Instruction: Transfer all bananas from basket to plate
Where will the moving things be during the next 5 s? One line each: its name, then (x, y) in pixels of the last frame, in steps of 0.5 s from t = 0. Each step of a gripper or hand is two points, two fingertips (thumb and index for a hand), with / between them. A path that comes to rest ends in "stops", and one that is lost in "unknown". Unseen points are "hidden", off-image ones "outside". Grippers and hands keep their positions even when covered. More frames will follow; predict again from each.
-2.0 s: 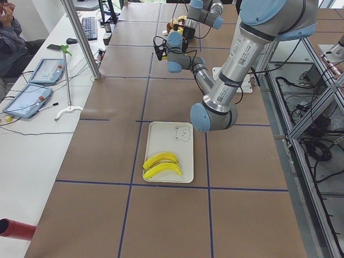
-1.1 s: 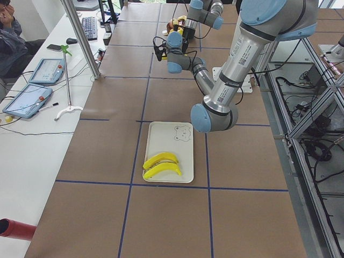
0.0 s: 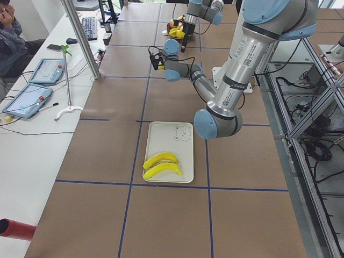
yellow banana: (169, 66) (169, 82) (168, 99) (166, 115) (162, 131) (158, 148) (156, 149) (156, 150) (157, 151) stops
robot's left gripper: (165, 70)/(163, 65) (160, 83)/(158, 78) (161, 101)/(158, 98) (160, 122)/(156, 119) (157, 138)/(154, 134) (150, 154)/(147, 150) (147, 157)/(144, 152) (149, 158)/(144, 151) (159, 141)/(150, 129) (159, 112)/(153, 99) (161, 106)/(156, 93)
robot's right gripper: (182, 52)/(183, 51) (180, 45)/(181, 42) (178, 34)/(179, 28) (178, 24)/(177, 18) (179, 19)/(177, 13) (180, 18)/(178, 11) (180, 17)/(178, 11) (180, 17)/(178, 11) (181, 16)/(178, 10) (185, 9)/(182, 3) (185, 3)/outside

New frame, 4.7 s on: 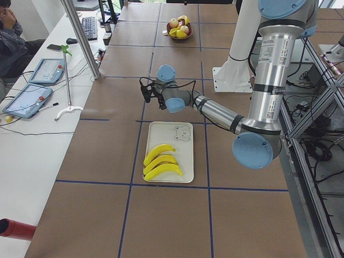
hand on the left: (6, 13)/(10, 11) (7, 14)/(11, 11) (7, 14)/(11, 11) (7, 14)/(12, 11) (13, 18)/(17, 16) (26, 30)/(30, 27) (39, 41)/(43, 39) outside outside outside outside
robot's right gripper: (185, 5)/outside (182, 3)/outside (177, 6)/(181, 3) (176, 8)/(181, 8) (178, 11)/(185, 12) (184, 16)/(190, 15) (184, 20)/(191, 19) (183, 21)/(188, 20) (183, 22)/(187, 21) (184, 21)/(187, 20) (187, 16)/(189, 16)

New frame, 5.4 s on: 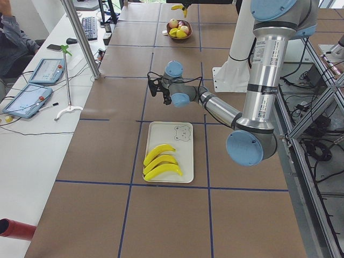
yellow banana: (180, 9) (174, 20) (169, 31) (164, 43) (164, 56) (166, 63) (168, 64) (166, 69) (163, 74) (160, 80) (162, 100)
hand on the left: outside outside outside (21, 11)/(26, 12) (16, 27)/(21, 29) outside outside outside outside outside outside
hand on the right: (6, 3)/(3, 0) (26, 7)/(24, 3) (45, 11)/(44, 6) (64, 16)/(65, 9) (56, 20)/(59, 17) outside outside outside outside outside outside
robot's left gripper: (165, 103)/(160, 90) (163, 96)/(159, 83) (162, 88)/(159, 74) (165, 79)/(162, 66) (167, 69)/(162, 56) (168, 69)/(162, 57) (168, 71)/(163, 60) (166, 68)/(163, 62) (164, 68)/(162, 64) (156, 84)/(153, 80) (152, 107)/(149, 103)
robot's right gripper: (182, 10)/(184, 10) (174, 12)/(175, 12) (170, 26)/(170, 26) (173, 42)/(173, 43) (176, 59)/(175, 60) (178, 63)/(177, 64) (179, 63)/(178, 64) (180, 64)/(179, 65) (181, 62)/(180, 63) (180, 57)/(180, 57) (176, 51)/(177, 48)

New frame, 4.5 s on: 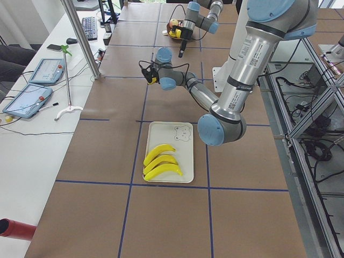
yellow banana: (160, 79) (162, 99) (163, 119) (164, 135) (164, 137) (164, 140) hidden hidden hidden hidden hidden
robot's left gripper: (157, 83)/(154, 79) (152, 105)/(149, 102) (156, 132)/(153, 128) (157, 142)/(154, 138) (158, 147)/(151, 137) (153, 150)/(150, 135) (155, 171)/(159, 156) (162, 191)/(168, 173) (164, 192)/(168, 172) (165, 194)/(168, 175) (160, 192)/(164, 173)
robot's right gripper: (180, 57)/(180, 58) (176, 52)/(178, 49) (175, 43)/(175, 37) (174, 31)/(173, 25) (174, 23)/(172, 18) (175, 15)/(172, 10) (178, 5)/(174, 0) (180, 1)/outside (182, 2)/outside stops

